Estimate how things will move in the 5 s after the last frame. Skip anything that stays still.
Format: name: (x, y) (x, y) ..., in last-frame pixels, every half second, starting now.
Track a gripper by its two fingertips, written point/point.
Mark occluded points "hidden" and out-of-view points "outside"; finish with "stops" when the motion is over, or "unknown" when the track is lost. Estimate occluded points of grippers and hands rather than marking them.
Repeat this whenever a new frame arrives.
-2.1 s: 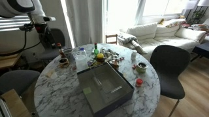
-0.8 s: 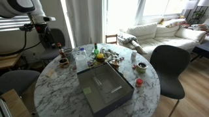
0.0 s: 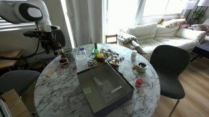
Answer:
gripper: (57, 55)/(49, 54) (58, 64)/(48, 62) (58, 64)/(49, 63) (57, 67)/(48, 64) (58, 69)/(48, 66) (57, 70)/(49, 68) (58, 71)/(48, 68) (56, 71)/(50, 70) (55, 71)/(52, 70) stops

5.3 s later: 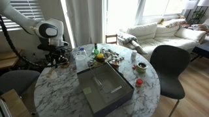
light wooden block: (52, 71) (59, 69) (62, 68) (63, 66) stops
gripper: (57, 68)/(53, 67) (64, 65)/(60, 65) (64, 65)/(61, 64) (64, 61)/(61, 61) (63, 61)/(60, 62) (63, 61)/(60, 62) (63, 61)/(60, 61) (64, 61)/(61, 62) (65, 63)/(62, 63) (66, 63)/(63, 64) (67, 62)/(64, 63)

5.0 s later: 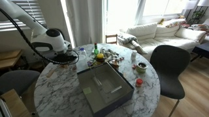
gripper: (67, 62)/(64, 63) (66, 62)/(62, 63) (64, 61)/(61, 62) (62, 62)/(59, 63) (63, 62)/(60, 63) (62, 61)/(59, 62) (63, 61)/(60, 62) (63, 61)/(60, 62) (63, 62)/(60, 63) stops

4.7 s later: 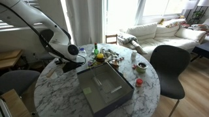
gripper: (63, 63)/(60, 64) (63, 63)/(60, 64) (65, 65)/(59, 67) (68, 65)/(59, 68) (67, 61)/(56, 64) (63, 64)/(50, 65) (63, 64)/(50, 65) (60, 66)/(48, 65) (60, 66)/(48, 66) (60, 68)/(48, 68) (59, 70)/(47, 70)

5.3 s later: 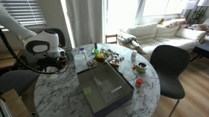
light wooden block: (50, 73) (51, 72) (52, 71) (53, 69) (54, 69) (56, 68) (59, 67) (60, 66) (61, 66) (62, 67) (62, 68)
gripper: (59, 72)/(47, 72) (56, 73)/(50, 72) (55, 72)/(51, 72) (55, 67)/(51, 68) (55, 68)/(51, 68) (57, 65)/(53, 66) (60, 67)/(57, 69) (60, 67)/(57, 68) (61, 65)/(58, 66) stops

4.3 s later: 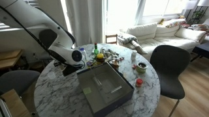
gripper: (61, 63)/(58, 64) (62, 64)/(59, 65) (62, 64)/(59, 65) (63, 65)/(59, 66) (62, 65)/(59, 66) (63, 66)/(60, 66) (63, 65)/(60, 66) (65, 63)/(62, 64) (68, 63)/(65, 64) stops

